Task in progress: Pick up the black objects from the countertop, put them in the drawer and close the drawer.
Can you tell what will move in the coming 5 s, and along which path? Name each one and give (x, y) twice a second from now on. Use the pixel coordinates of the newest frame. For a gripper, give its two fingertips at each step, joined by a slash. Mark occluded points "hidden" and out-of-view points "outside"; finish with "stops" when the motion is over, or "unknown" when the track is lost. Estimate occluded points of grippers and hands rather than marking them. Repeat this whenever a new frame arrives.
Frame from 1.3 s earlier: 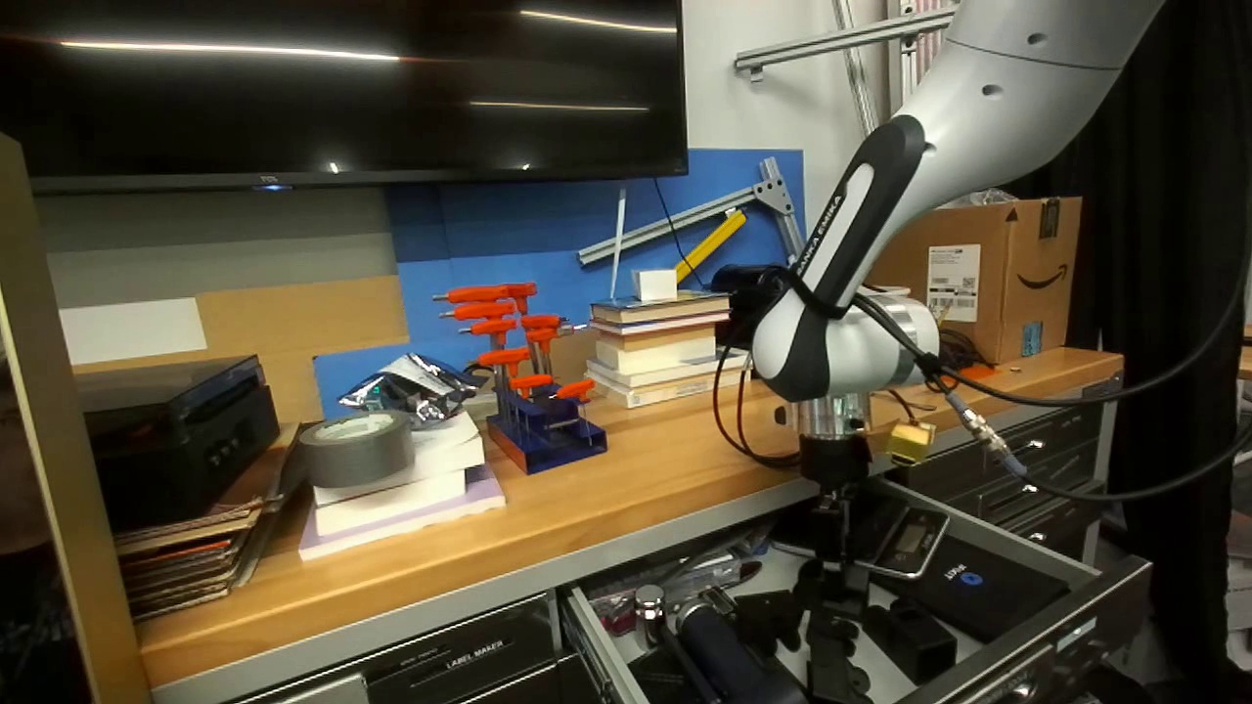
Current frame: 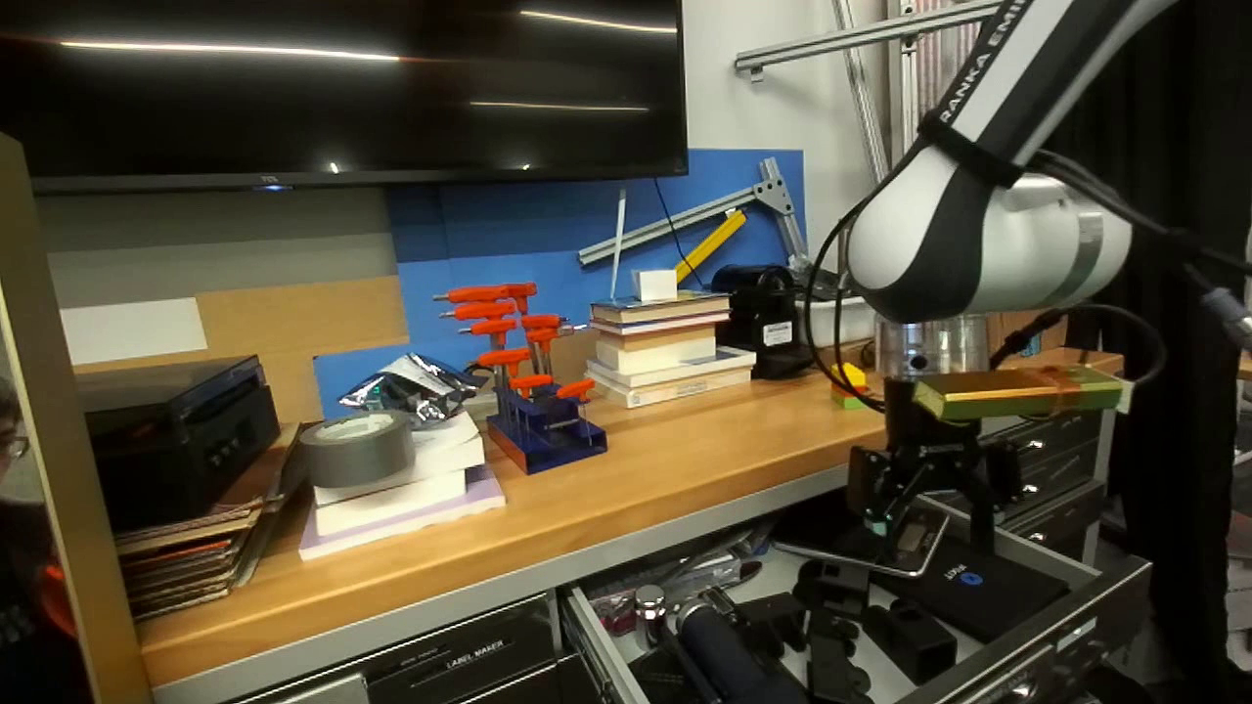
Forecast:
black metal drawer: (853, 614) (853, 614) (853, 614) (853, 614) (853, 614) (830, 613) (799, 611) (769, 605) (751, 594) stops
black plastic bracket: (831, 589) (831, 589) (831, 589) (831, 589) (831, 589) (814, 577) (791, 562) (775, 551) hidden hidden hidden
gripper: (979, 549)/(892, 559) (1038, 573)/(923, 565) (1022, 590)/(908, 560) (1021, 645)/(922, 598) (1023, 681)/(933, 625) (993, 673)/(916, 609) (963, 655)/(891, 593) (909, 608)/(842, 558) (882, 573)/(814, 534) (920, 521)/(839, 498) (972, 562)/(872, 544)

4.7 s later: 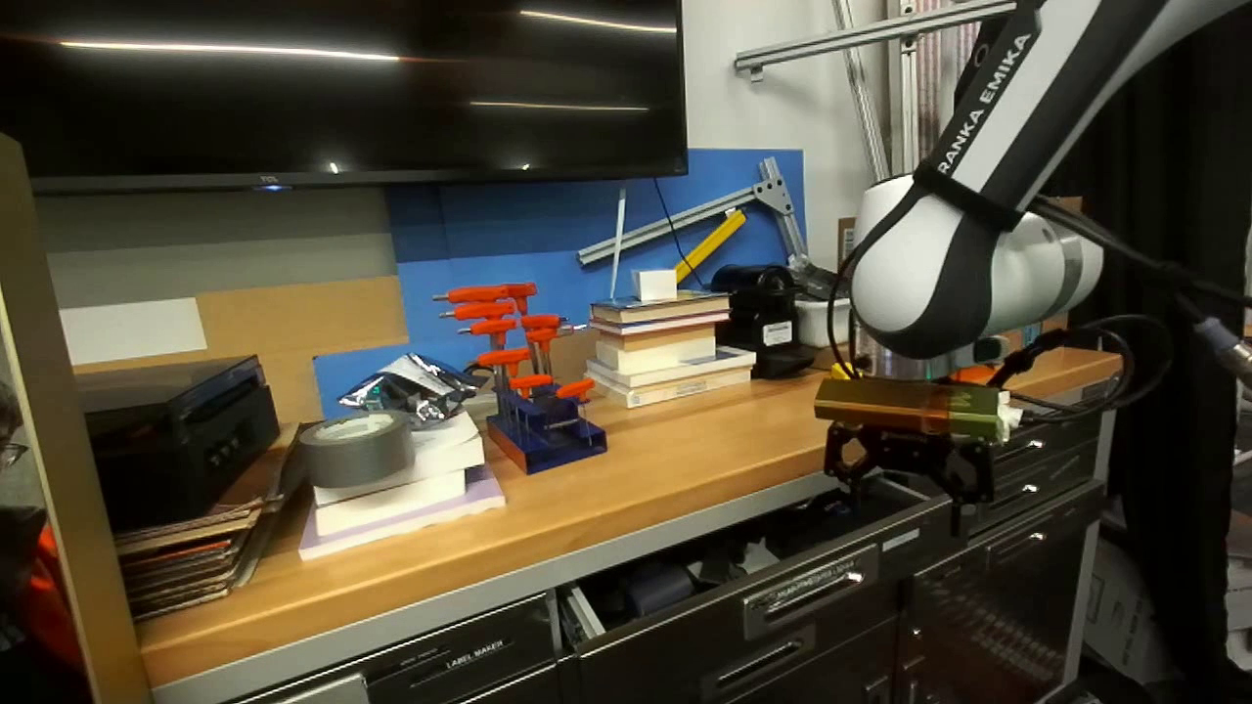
black metal drawer: (751, 594) (751, 594) (751, 594) (748, 590) (738, 574) (732, 558) stops
gripper: (949, 530)/(859, 513) (1000, 602)/(894, 578) (1027, 668)/(922, 632) (990, 660)/(902, 627) (946, 637)/(870, 608) (901, 610)/(833, 582) (896, 612)/(823, 589) (938, 607)/(843, 591) (1007, 568)/(899, 564) (1116, 438)/(1019, 445) outside/(1178, 255)

